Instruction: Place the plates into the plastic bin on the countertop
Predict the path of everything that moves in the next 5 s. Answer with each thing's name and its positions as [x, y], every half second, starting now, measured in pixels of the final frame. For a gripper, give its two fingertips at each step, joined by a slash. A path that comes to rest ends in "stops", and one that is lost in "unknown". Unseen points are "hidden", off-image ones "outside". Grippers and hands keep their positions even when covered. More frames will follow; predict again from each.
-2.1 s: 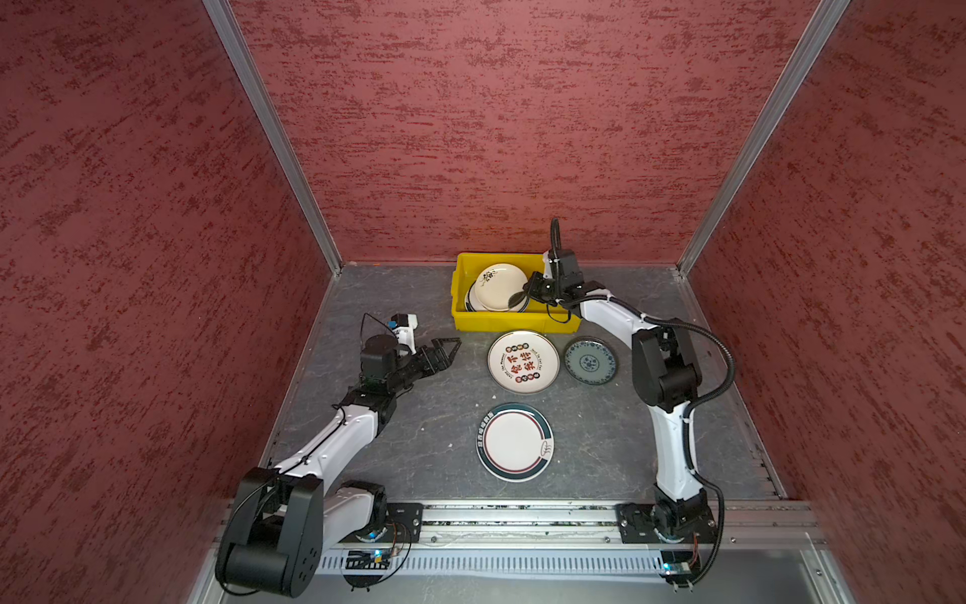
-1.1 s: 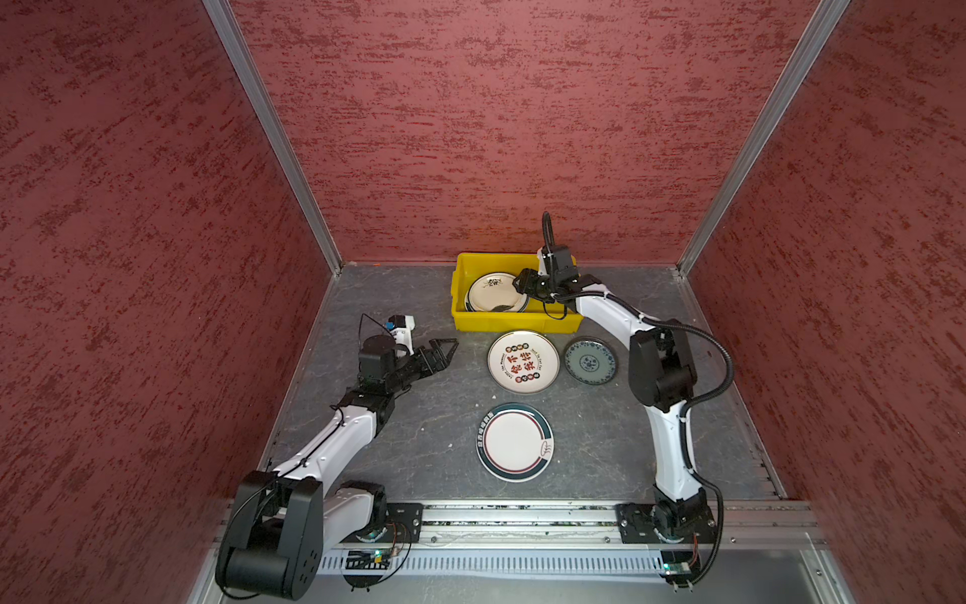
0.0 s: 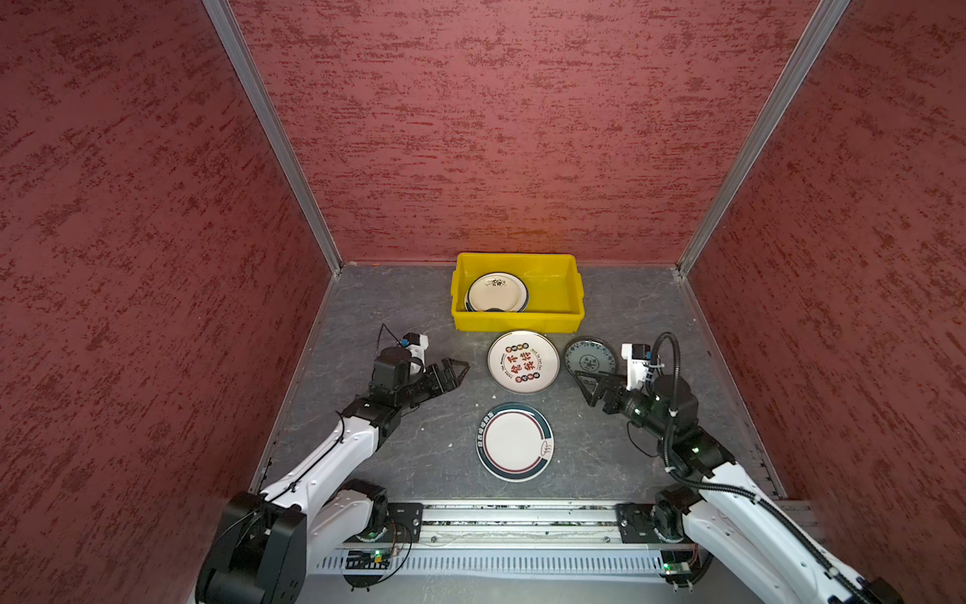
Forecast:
white plate with green rim: [515, 441] [515, 441] [515, 441] [515, 441] [518, 440] [517, 434] [513, 421] [513, 406] [519, 379] [527, 339] [514, 304]
robot's left gripper: [444, 377]/[468, 366] [456, 418]/[479, 411] [469, 433]/[484, 430] [481, 433]/[489, 432] [490, 428]/[491, 428] [488, 425]/[489, 425] [480, 411]/[481, 411] [482, 396]/[483, 396] [483, 379]/[484, 379] [495, 336]/[496, 336] [484, 306]/[484, 306]
robot's right gripper: [575, 374]/[596, 375] [569, 386]/[589, 384] [566, 387]/[585, 385] [565, 389]/[585, 387] [565, 388]/[586, 387] [564, 390]/[584, 390] [562, 392]/[581, 391] [561, 392]/[579, 389] [560, 391]/[576, 387] stops

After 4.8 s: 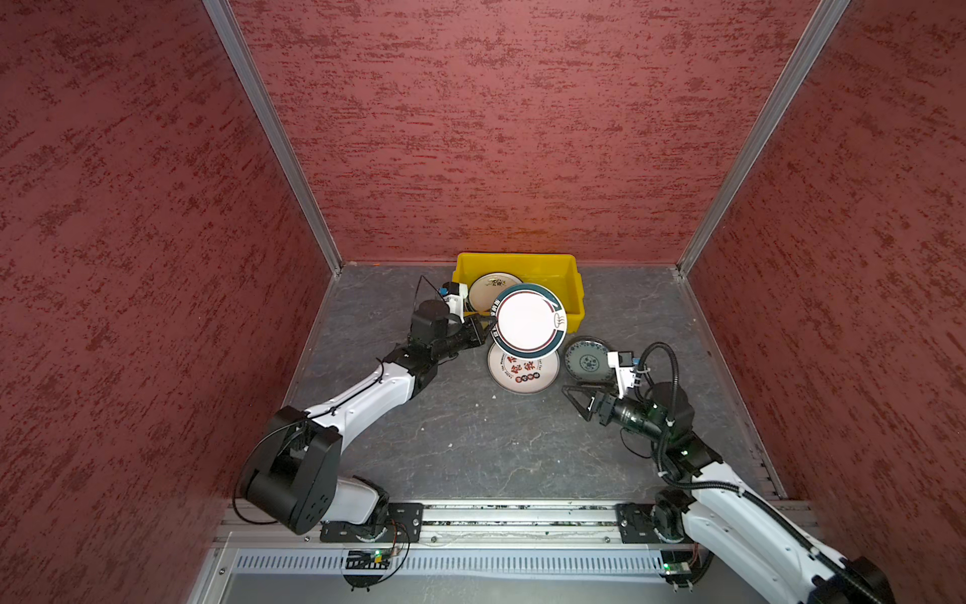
white plate with green rim: [528, 320] [498, 285] stops
robot's left gripper: [494, 320]/[495, 319] [470, 289]/[470, 288] [467, 287]/[467, 286] [466, 288]/[481, 281] [458, 285]/[486, 277] [438, 308]/[466, 300] [431, 331]/[457, 325] [429, 356]/[453, 351] [436, 353]/[457, 348] stops
robot's right gripper: [563, 388]/[576, 383] [565, 388]/[578, 381] [567, 387]/[579, 380] [568, 386]/[580, 380] [579, 379]/[601, 385] [588, 377]/[617, 390] [605, 366]/[633, 382] [610, 362]/[630, 384] [610, 366]/[627, 389] [607, 376]/[621, 397] [604, 373]/[613, 388]

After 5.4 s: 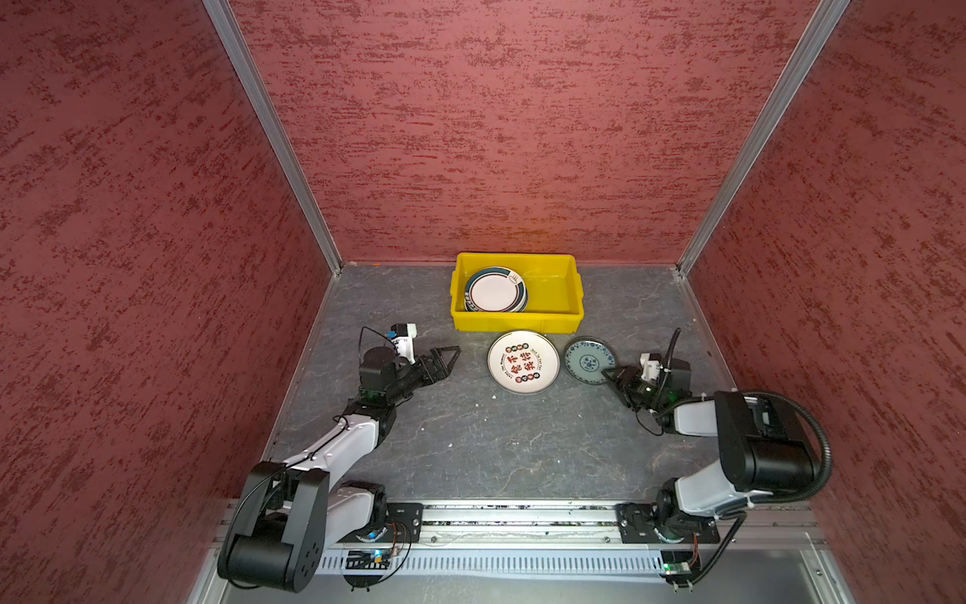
small blue patterned plate: [590, 361] [589, 360] [589, 359] [591, 359] [598, 356] [610, 342] [618, 327] [594, 315] [549, 292] [514, 274] [497, 272]
robot's right gripper: [604, 370]/[609, 381] [604, 370]/[607, 376] [607, 373]/[608, 375] [609, 374]/[609, 375] [614, 376]/[614, 377] [630, 365]/[631, 366] [637, 350]/[638, 350] [622, 332]/[623, 333] [562, 296]/[563, 297] [532, 272]/[533, 273] [515, 286]/[515, 286]

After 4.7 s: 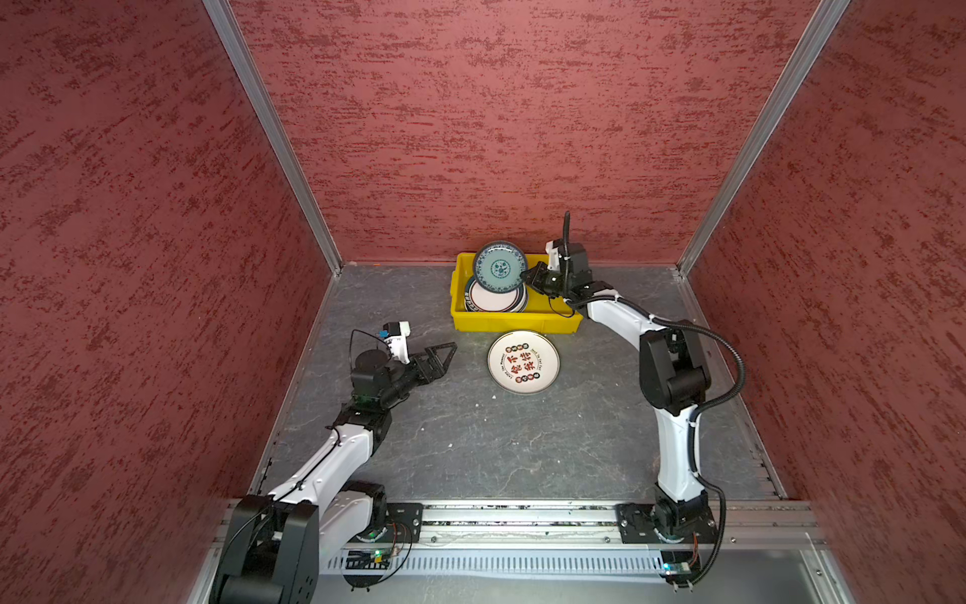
small blue patterned plate: [500, 267] [496, 275] [492, 283] stops
robot's left gripper: [434, 352]/[455, 345] [435, 353]/[455, 346] [434, 355]/[455, 348] [433, 358]/[453, 349] [445, 364]/[467, 355] [465, 370]/[487, 358] [473, 376]/[494, 363] [480, 368]/[497, 357] [491, 364]/[504, 356] [501, 365]/[506, 362] [506, 366]/[507, 366]
robot's right gripper: [523, 273]/[524, 274] [511, 286]/[514, 288] [511, 272]/[526, 281] [549, 283]/[568, 289] [573, 343]/[594, 349] [579, 354]/[599, 359] [583, 361]/[603, 366] [585, 365]/[605, 371] [586, 367]/[607, 373] stops

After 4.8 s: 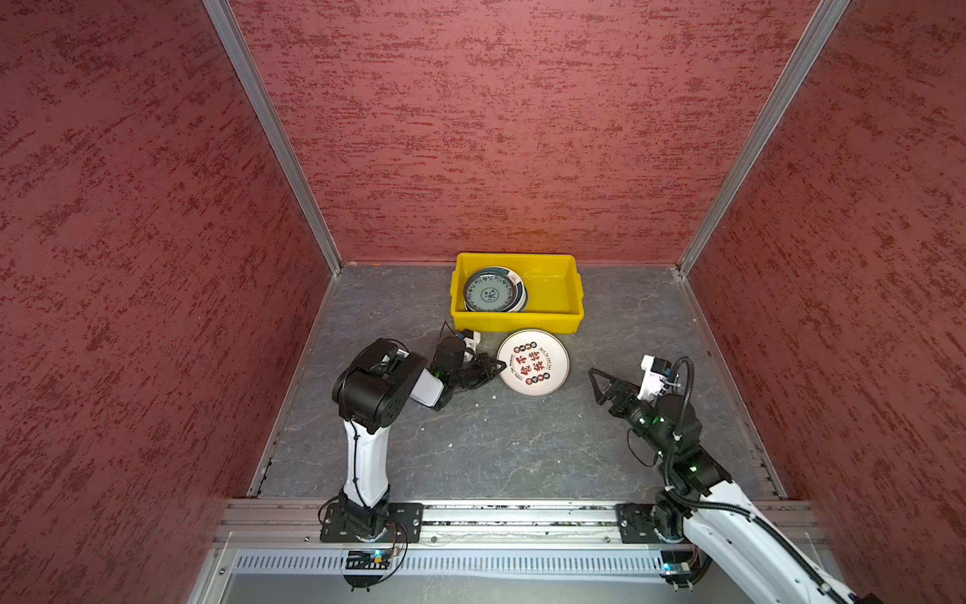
white plate with red characters: [533, 361] [536, 364] [534, 356] [529, 345] [511, 317] [493, 289] stops
robot's left gripper: [504, 366]/[506, 366] [507, 367]/[508, 367] [506, 361]/[507, 361] [501, 341]/[501, 341] [474, 302]/[475, 302] [461, 279]/[462, 279] [458, 285]/[466, 282] [450, 291]/[479, 283] [440, 286]/[473, 283] [380, 324]/[418, 315] [360, 357]/[396, 348]
robot's right gripper: [590, 371]/[611, 378] [592, 371]/[612, 379] [592, 371]/[612, 380] [591, 375]/[611, 384] [591, 376]/[611, 386] [593, 378]/[612, 388] [593, 381]/[612, 392] [593, 382]/[612, 392] [597, 377]/[619, 388] [600, 343]/[631, 353] [647, 336]/[685, 356]

